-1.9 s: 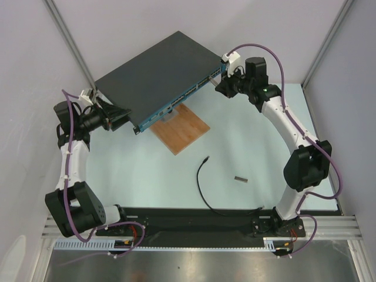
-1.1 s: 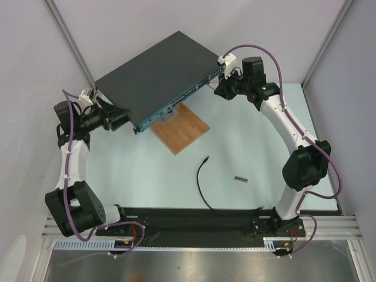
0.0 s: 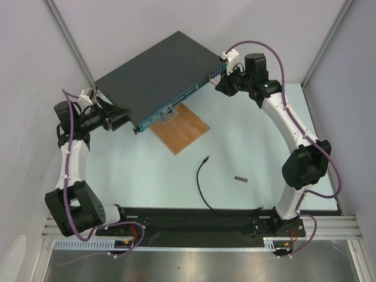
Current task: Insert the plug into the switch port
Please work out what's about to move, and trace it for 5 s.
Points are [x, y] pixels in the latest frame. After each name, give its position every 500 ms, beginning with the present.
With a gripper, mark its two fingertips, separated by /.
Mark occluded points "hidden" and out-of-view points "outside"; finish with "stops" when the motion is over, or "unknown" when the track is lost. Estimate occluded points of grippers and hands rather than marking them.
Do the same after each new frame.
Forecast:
small silver transceiver plug: [214, 82] [214, 82] [214, 83] [214, 84] [213, 84] [211, 82] [208, 79] hidden [207, 78] stops
robot's right gripper: [217, 87]/[218, 87] [217, 87]/[218, 87] [218, 89]/[218, 88] [218, 89]/[218, 88] [216, 88]/[217, 88] [214, 86]/[214, 86] [210, 84]/[210, 83] [204, 85]/[210, 80] [215, 87]/[220, 83] [213, 85]/[214, 84] [209, 83]/[210, 82]

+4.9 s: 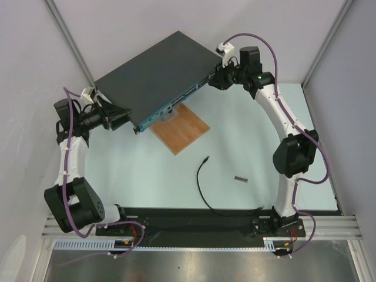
small silver transceiver plug: [241, 179] [241, 179] [241, 179] [241, 179] [241, 179] [241, 179] [241, 179] [242, 169] [244, 138] [228, 131] [221, 136]
robot's left gripper: [131, 117]/[132, 110] [132, 117]/[132, 110] [131, 117]/[132, 110] [131, 117]/[132, 110] [129, 113]/[133, 105] [111, 107]/[119, 100] [112, 100]/[126, 102] [127, 101]/[142, 109] [166, 113]/[175, 121] [199, 131]/[206, 137] [208, 139]/[215, 142]
robot's right gripper: [209, 83]/[210, 82] [208, 82]/[209, 82] [208, 82]/[209, 82] [216, 92]/[219, 89] [235, 131]/[243, 121] [237, 173]/[245, 162] [244, 185]/[250, 175] [244, 180]/[246, 177] [250, 145]/[250, 145] [234, 132]/[234, 132] [226, 138]/[226, 138]

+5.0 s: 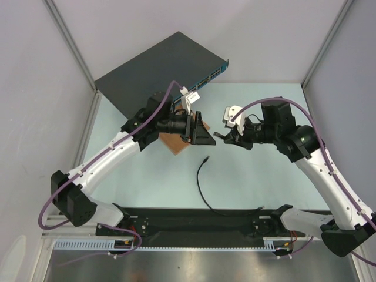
small silver transceiver plug: [220, 136] [218, 141] [215, 143] [210, 149] [209, 151] [210, 146] [212, 138] [224, 106] [216, 99] [207, 92] [208, 91]
robot's left gripper: [208, 139]/[216, 142] [211, 139]/[216, 140] [214, 142]/[214, 142] [205, 149]/[205, 149] [205, 147]/[205, 147] [207, 143]/[207, 143] [205, 141]/[206, 140] [143, 88]/[147, 87] [115, 116]/[118, 105] [120, 117]/[122, 106] [126, 111]/[127, 104]
robot's right gripper: [225, 139]/[225, 139] [220, 142]/[220, 142] [218, 151]/[222, 128] [221, 154]/[225, 133] [216, 153]/[218, 139] [212, 149]/[213, 142] [212, 143]/[213, 140] [229, 110]/[230, 107] [221, 95]/[223, 93] [209, 97]/[211, 95] [209, 95]/[211, 93]

